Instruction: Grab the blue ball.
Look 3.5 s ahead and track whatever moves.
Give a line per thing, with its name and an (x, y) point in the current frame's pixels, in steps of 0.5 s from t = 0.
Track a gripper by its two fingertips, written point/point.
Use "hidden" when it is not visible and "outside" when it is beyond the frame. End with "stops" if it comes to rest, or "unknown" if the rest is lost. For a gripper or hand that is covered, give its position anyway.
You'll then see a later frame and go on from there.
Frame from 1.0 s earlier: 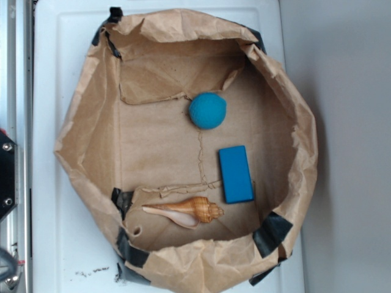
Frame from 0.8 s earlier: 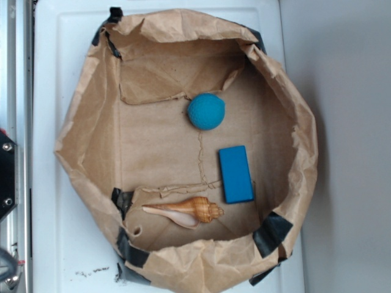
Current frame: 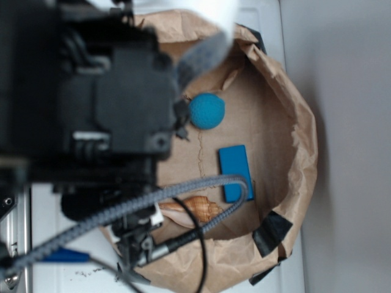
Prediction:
black robot gripper: (125, 82)/(125, 162) (148, 87)/(148, 159) (180, 89)/(180, 146) (224, 83)/(223, 137) (227, 85)/(225, 137) (226, 105)/(211, 150) (208, 113)/(195, 150) (168, 89)/(182, 125)

